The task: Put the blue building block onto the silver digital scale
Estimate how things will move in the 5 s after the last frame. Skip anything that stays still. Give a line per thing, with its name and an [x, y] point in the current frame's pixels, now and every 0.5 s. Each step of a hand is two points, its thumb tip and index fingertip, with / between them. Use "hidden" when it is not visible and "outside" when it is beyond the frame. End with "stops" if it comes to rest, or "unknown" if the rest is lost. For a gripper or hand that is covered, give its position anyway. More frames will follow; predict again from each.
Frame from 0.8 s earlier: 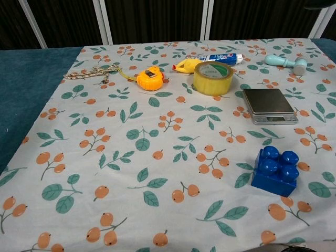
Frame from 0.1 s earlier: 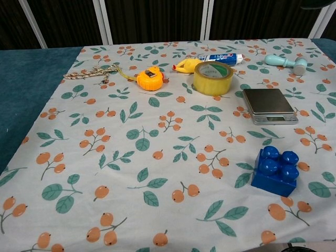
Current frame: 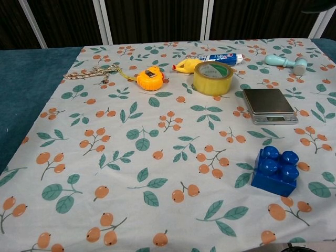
five-fingered robot hand: [335, 29]/[301, 12] [335, 36]/[309, 18] [325, 69]/[293, 50] [313, 95]/[279, 79] [300, 113]/[269, 103] [290, 123]/[261, 115] [285, 125]/[256, 117] [285, 127]/[256, 119] [285, 125]/[258, 120] [284, 113]/[258, 86] [296, 143]/[261, 88]

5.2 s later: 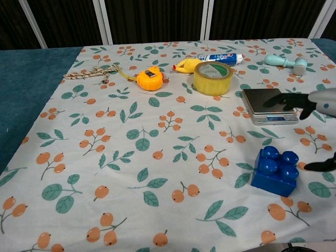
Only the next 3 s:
blue building block: [275, 172] [275, 172] [272, 160] [270, 129] [277, 95] [276, 88] [270, 91]
five-fingered robot hand: [304, 167]/[264, 105] [293, 191]/[252, 128] [280, 185]/[248, 132] [271, 154]/[251, 115] [277, 115]/[263, 85] [275, 104]/[264, 75] [269, 100]/[259, 66]

